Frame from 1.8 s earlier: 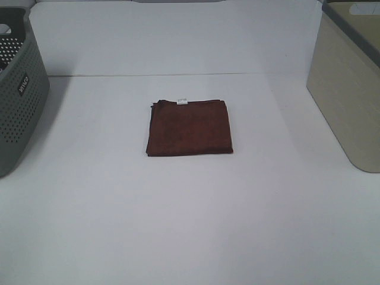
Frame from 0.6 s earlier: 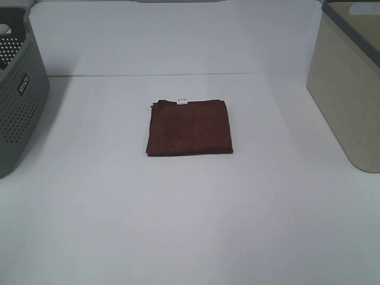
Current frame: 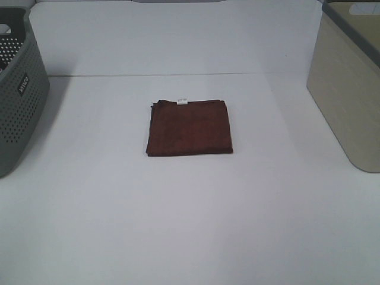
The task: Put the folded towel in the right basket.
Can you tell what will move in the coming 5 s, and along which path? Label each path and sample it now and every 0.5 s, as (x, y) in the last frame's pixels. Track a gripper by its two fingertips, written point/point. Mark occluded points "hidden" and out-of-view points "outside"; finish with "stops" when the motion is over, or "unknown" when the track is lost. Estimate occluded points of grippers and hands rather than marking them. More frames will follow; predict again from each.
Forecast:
black robot gripper: outside outside outside outside outside outside (295, 76)/(350, 81) (258, 80)/(305, 87) (231, 93)/(270, 103) (215, 110)/(248, 121) (204, 115)/(234, 128)

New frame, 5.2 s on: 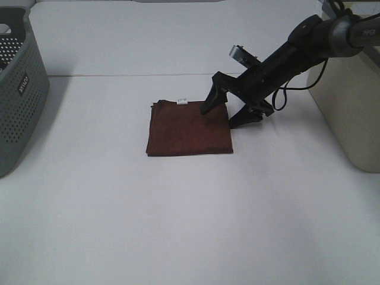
folded brown towel: (189, 128) (171, 130) (172, 128) (231, 91) (290, 55) (344, 21) hidden (373, 30) hidden hidden hidden
black robot gripper: (202, 113)/(231, 126) (195, 125)/(203, 126) (192, 111)/(198, 112) outside outside outside outside outside outside outside outside

